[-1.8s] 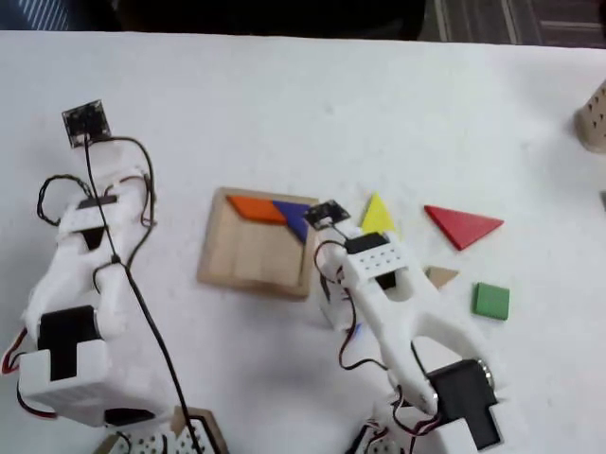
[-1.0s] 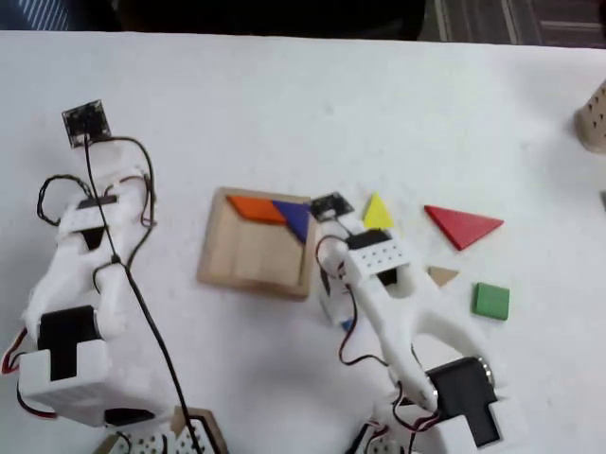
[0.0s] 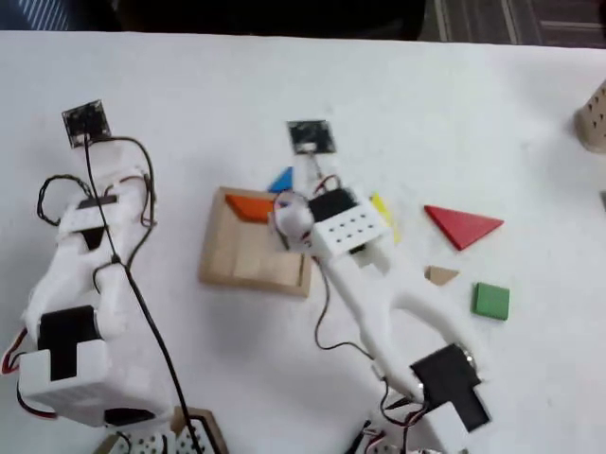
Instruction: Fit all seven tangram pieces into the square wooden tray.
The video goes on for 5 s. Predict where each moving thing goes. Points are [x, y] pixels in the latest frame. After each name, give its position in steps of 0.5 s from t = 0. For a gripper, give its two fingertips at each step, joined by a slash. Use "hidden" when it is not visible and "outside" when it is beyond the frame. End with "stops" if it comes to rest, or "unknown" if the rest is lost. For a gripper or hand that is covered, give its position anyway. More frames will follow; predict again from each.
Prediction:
right gripper: [295, 240]/[312, 234] [289, 204]/[307, 201] [280, 189]/[300, 188] [276, 190]/[297, 188] [269, 192]/[291, 189] [259, 196]/[281, 189] [270, 200]/[292, 194] [281, 194]/[302, 188] [280, 185]/[301, 180] [275, 185]/[297, 179] [293, 193]/[314, 187]

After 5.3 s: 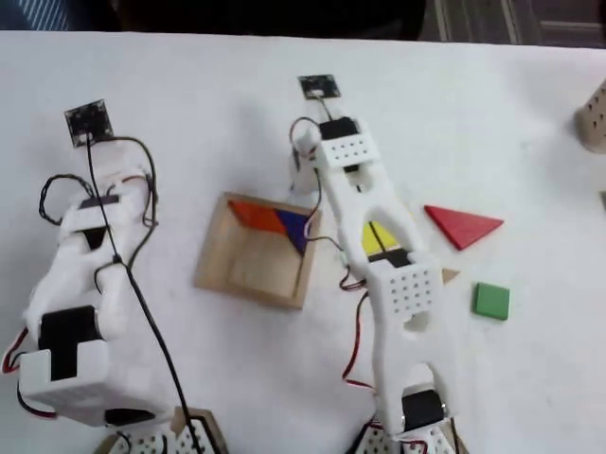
small blue triangle: hidden [306, 174] [306, 174] [305, 175] [310, 182] [323, 195] [337, 207] [348, 218] [353, 228] stops
large yellow triangle: [375, 232] [375, 232] [375, 232] [375, 232] [375, 232] [376, 234] [377, 235] [379, 238] [383, 243] stops
right gripper: [305, 194]/[326, 188] [336, 207]/[357, 204] [322, 193]/[343, 193] [306, 185]/[327, 186] [303, 186]/[324, 187] [317, 193]/[338, 192] [331, 200]/[352, 198] [341, 210]/[362, 207] [344, 225]/[365, 220] [341, 219]/[361, 215] [343, 219]/[364, 216]

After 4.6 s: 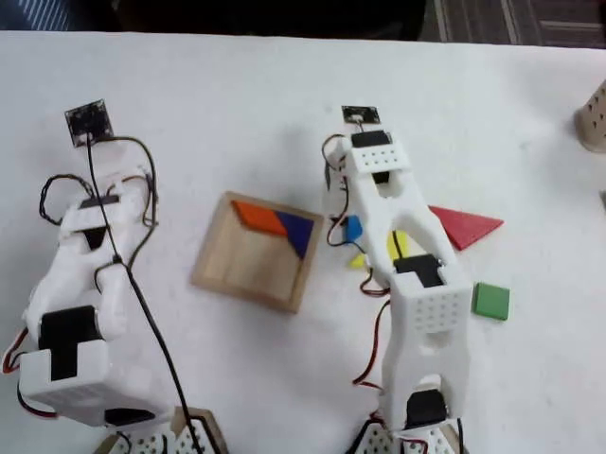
small blue triangle: [353, 229] [355, 229] [356, 230] [349, 240] [347, 242] hidden hidden hidden hidden [324, 244] hidden
right gripper: [340, 218]/[361, 214] [344, 220]/[365, 216] [348, 222]/[369, 219] [353, 220]/[375, 218] [337, 229]/[363, 223] [338, 241]/[359, 227] [343, 251]/[358, 230] [342, 251]/[354, 234] [331, 252]/[342, 236] [317, 253]/[329, 237] [276, 276]/[288, 261]

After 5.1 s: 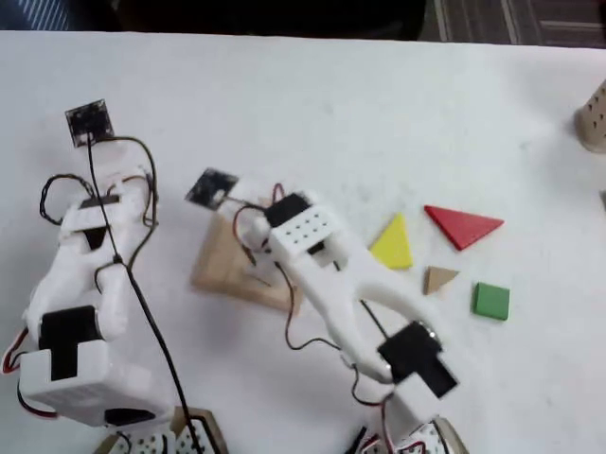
left gripper: [134, 197]/[151, 194] [134, 197]/[151, 194] [134, 197]/[151, 194] [159, 213]/[175, 213] [213, 245]/[227, 250] [259, 261]/[271, 269] [261, 254]/[273, 261] [259, 249]/[272, 255] [249, 243]/[262, 250] [242, 241]/[256, 246] [252, 247]/[265, 253]
right gripper: [269, 280]/[280, 265] [260, 269]/[272, 253] [262, 262]/[275, 246] [308, 262]/[324, 248] [341, 242]/[360, 233] [352, 223]/[371, 218] [356, 223]/[375, 217] stops

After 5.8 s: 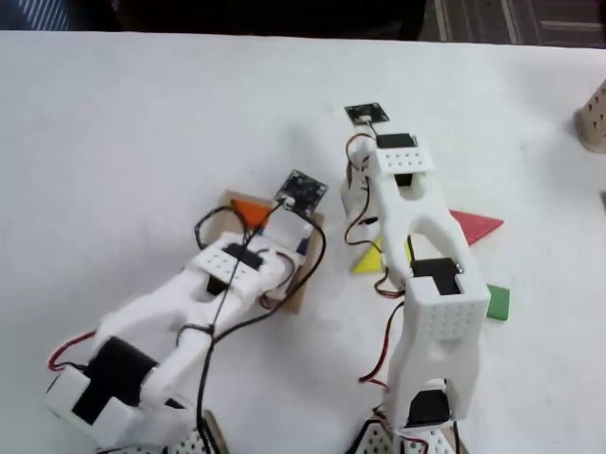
left gripper: [267, 256]/[279, 264] [265, 248]/[277, 256] [266, 244]/[278, 252] [265, 243]/[277, 251] [257, 247]/[269, 255] [240, 242]/[253, 247] [246, 240]/[259, 246] [235, 235]/[249, 240] [200, 225]/[214, 227] [181, 216]/[197, 217] [175, 210]/[191, 211]
right gripper: [358, 223]/[377, 218] [358, 223]/[377, 218] [358, 223]/[377, 218] [358, 224]/[377, 218] [357, 226]/[376, 220] [357, 226]/[376, 220] [357, 226]/[376, 220] [368, 230]/[388, 225] [397, 239]/[417, 237] [433, 267]/[454, 268] [444, 283]/[467, 287]

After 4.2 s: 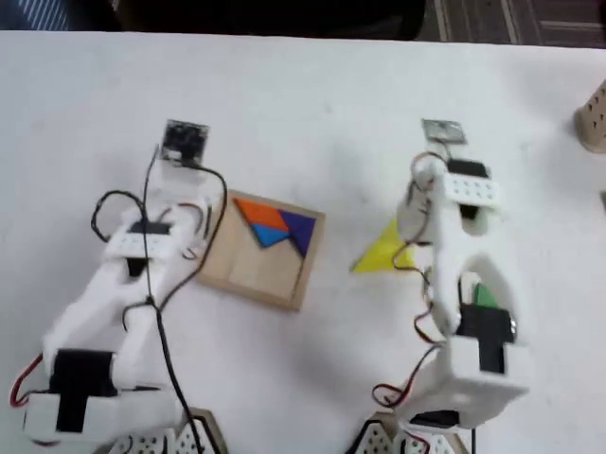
large yellow triangle: [387, 251] [387, 251] [387, 251] [387, 251] [387, 251] [387, 251] [387, 251] [374, 248] [359, 250] [354, 252] [354, 252]
small tan triangle: [439, 278] [439, 278] [439, 278] [439, 278] [438, 278] [437, 278] [437, 278] [418, 271] [411, 271] hidden hidden
left gripper: [186, 220]/[201, 222] [178, 213]/[194, 214] [173, 209]/[189, 210] [168, 203]/[184, 204] [164, 199]/[180, 199] stops
right gripper: [408, 242]/[429, 241] [449, 283]/[471, 287] [441, 283]/[464, 287] [429, 274]/[452, 278] [422, 264]/[444, 272] [423, 263]/[444, 272] [426, 264]/[447, 274] [403, 259]/[426, 262] [394, 268]/[416, 260] [398, 287]/[417, 273] [402, 297]/[419, 282]

